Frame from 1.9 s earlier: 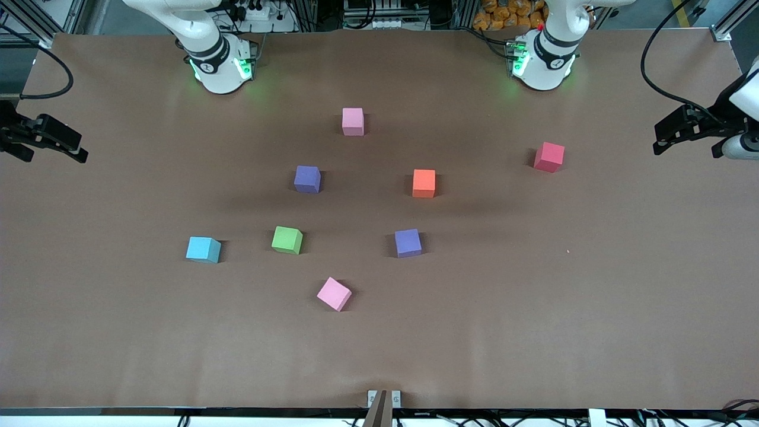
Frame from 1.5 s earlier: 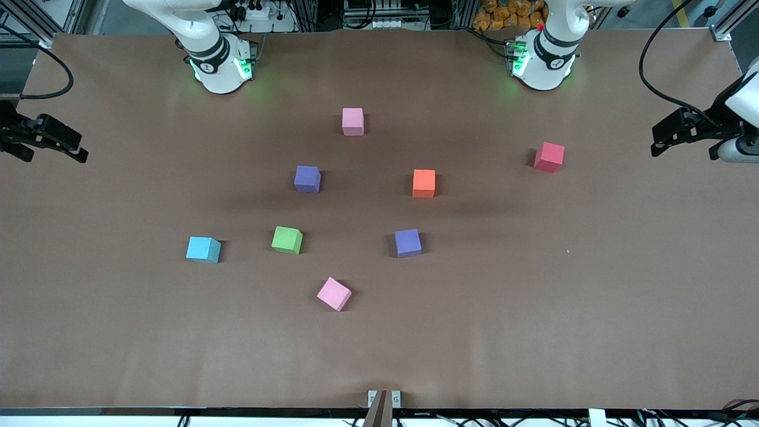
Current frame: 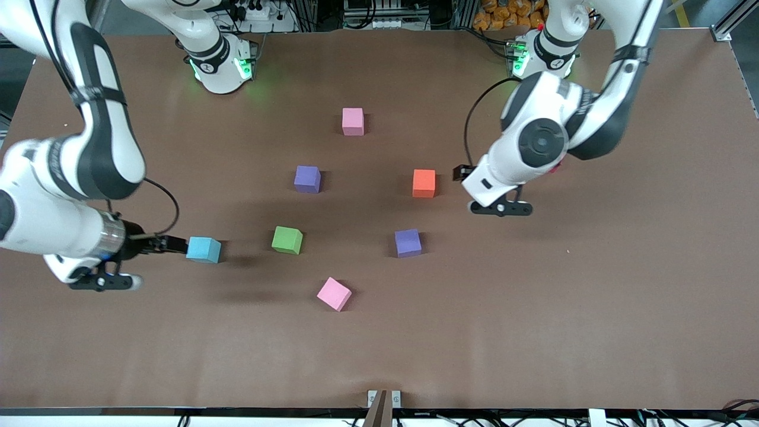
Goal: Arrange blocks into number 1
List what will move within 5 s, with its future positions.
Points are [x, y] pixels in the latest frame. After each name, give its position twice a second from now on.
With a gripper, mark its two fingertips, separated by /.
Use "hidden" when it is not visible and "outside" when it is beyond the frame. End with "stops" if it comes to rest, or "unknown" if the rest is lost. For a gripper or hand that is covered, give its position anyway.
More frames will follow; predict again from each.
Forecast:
green block: [287, 240] [287, 240] [287, 240] [287, 240] [287, 240] [287, 240] [286, 239] [283, 239] [276, 240] [266, 236] [262, 225]
robot's left gripper: [461, 180]/[497, 181] [415, 177]/[448, 172] [405, 179]/[436, 174] [400, 189]/[430, 184] [406, 195]/[436, 191] [409, 191]/[439, 188] [411, 191]/[437, 188] [415, 191]/[432, 189] [415, 191]/[432, 189] [410, 196]/[427, 193] [376, 183]/[393, 180]
robot's right gripper: [150, 250]/[186, 250] [211, 254]/[244, 259] [256, 248]/[286, 256] [273, 244]/[303, 250] [269, 244]/[298, 249] [269, 243]/[299, 248] [272, 242]/[294, 245] [273, 242]/[293, 245] [264, 245]/[284, 247] [251, 242]/[272, 246] [246, 227]/[265, 231]

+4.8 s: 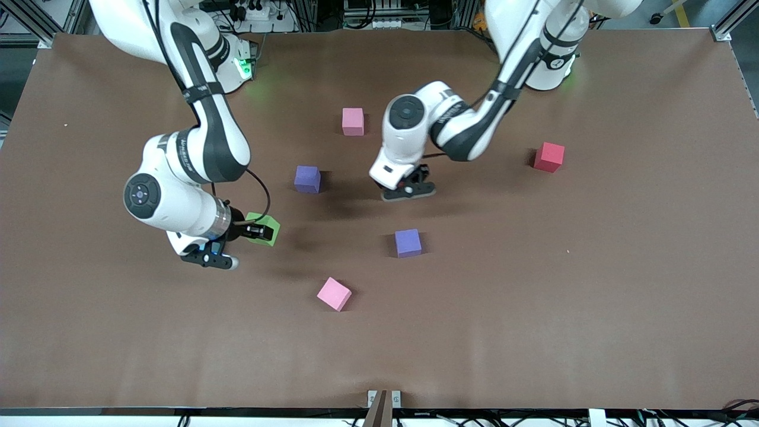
green block: [263, 229] [260, 219] [256, 209] [254, 202] [253, 199] [252, 198] [251, 197] [250, 197] [251, 197] [257, 196] [282, 188]
robot's left gripper: [391, 190]/[408, 187] [358, 169]/[375, 167] [350, 151]/[366, 150] [348, 151]/[364, 149] [348, 151]/[364, 149] [345, 151]/[361, 150] [343, 149]/[359, 148] [342, 148]/[360, 146] [336, 145]/[364, 143] [350, 182]/[380, 176] [389, 226]/[421, 220]
robot's right gripper: [249, 233]/[270, 237] [243, 220]/[262, 224] [241, 213]/[260, 216] [241, 206]/[260, 208] [241, 202]/[260, 205] [238, 202]/[257, 204] [238, 201]/[257, 204] [238, 201]/[257, 204] [238, 201]/[257, 204] [240, 201]/[260, 203] [272, 195]/[293, 194]

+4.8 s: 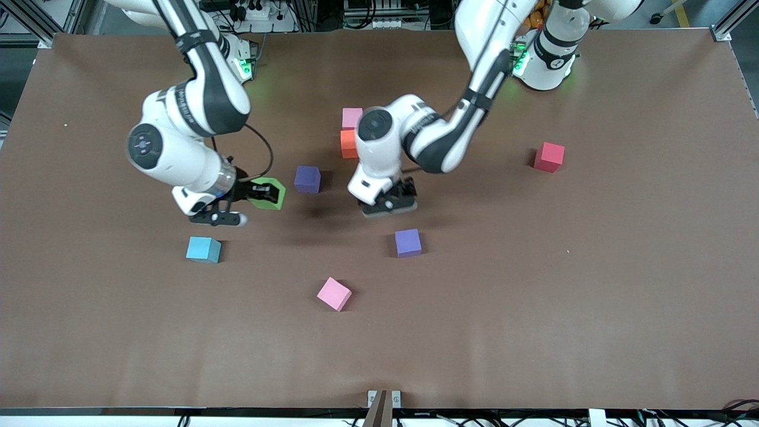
green block: [268, 193] [305, 179] [338, 167] [346, 171] [350, 166] [352, 163] [352, 163] [352, 163] [352, 163] hidden hidden
purple block: [408, 243] hidden hidden hidden hidden hidden hidden hidden hidden [360, 195] [355, 189]
robot's left gripper: [373, 208]/[405, 203] [396, 242]/[427, 236] [390, 246]/[422, 241] [396, 250]/[422, 245] [398, 249]/[417, 245] [396, 245]/[412, 242] [394, 239]/[409, 236] [382, 231]/[398, 227] [361, 214]/[377, 211] [349, 198]/[365, 196] [345, 193]/[360, 192]
robot's right gripper: [257, 199]/[277, 199] [303, 184]/[324, 182] [329, 170]/[349, 169] [337, 180]/[356, 179] [341, 171]/[360, 171] [342, 166]/[361, 165] [339, 164]/[367, 163] [301, 177]/[331, 178] [271, 189]/[300, 190] [267, 190]/[297, 191] [263, 191]/[292, 193]

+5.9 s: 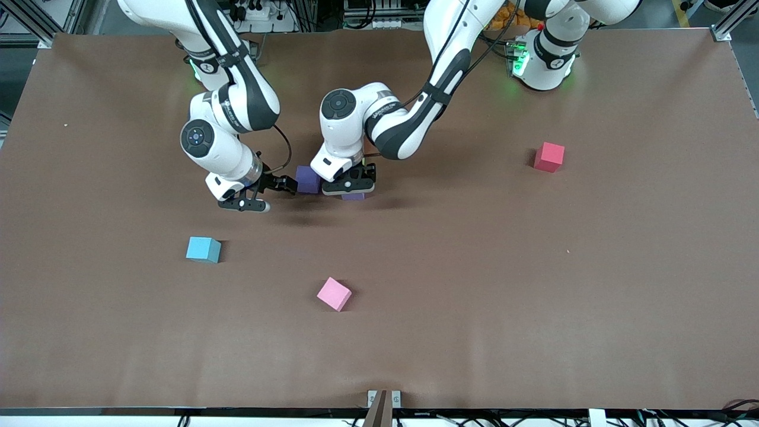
purple block: [307, 179] [307, 179] [307, 179] [307, 179] [308, 180] [310, 198] [324, 216] [343, 214] [352, 206] stops
robot's left gripper: [338, 188]/[363, 186] [338, 189]/[370, 185] [392, 227]/[426, 216] [466, 265]/[499, 251] [494, 275]/[527, 259] [501, 275]/[535, 260] [542, 261]/[580, 254] [561, 230]/[598, 220] [576, 208]/[610, 197] [596, 198]/[632, 190] [631, 193]/[673, 190]
robot's right gripper: [264, 190]/[293, 192] [267, 189]/[296, 190] [292, 180]/[321, 179] [294, 178]/[323, 177] [298, 180]/[317, 179] [300, 196]/[317, 197] [312, 212]/[331, 213] [336, 215]/[354, 216] [346, 205]/[364, 205] stops

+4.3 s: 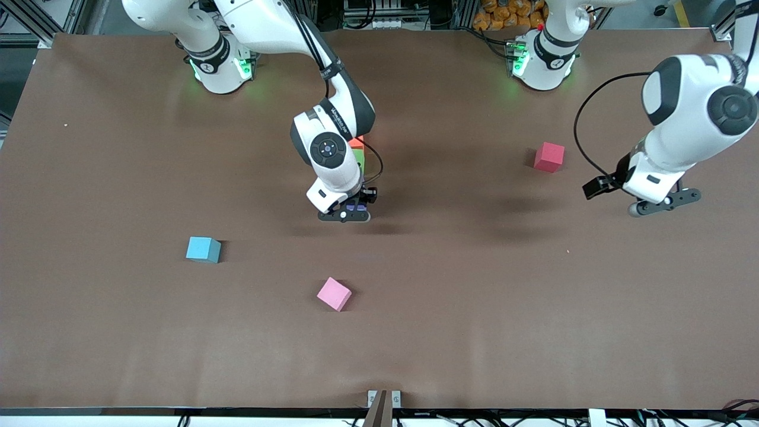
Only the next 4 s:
robot's left gripper: [589, 197]/[624, 187] [625, 196]/[666, 192] [648, 176]/[696, 174] [637, 164]/[689, 166] [663, 168]/[715, 166] [662, 161]/[716, 165] [665, 155]/[719, 158] stops
robot's right gripper: [346, 204]/[364, 204] [343, 202]/[361, 202] [344, 197]/[363, 197] [332, 199]/[363, 200] [259, 200]/[295, 204] [137, 192]/[181, 194] [68, 173]/[113, 178] [43, 168]/[90, 172] [34, 152]/[82, 156]

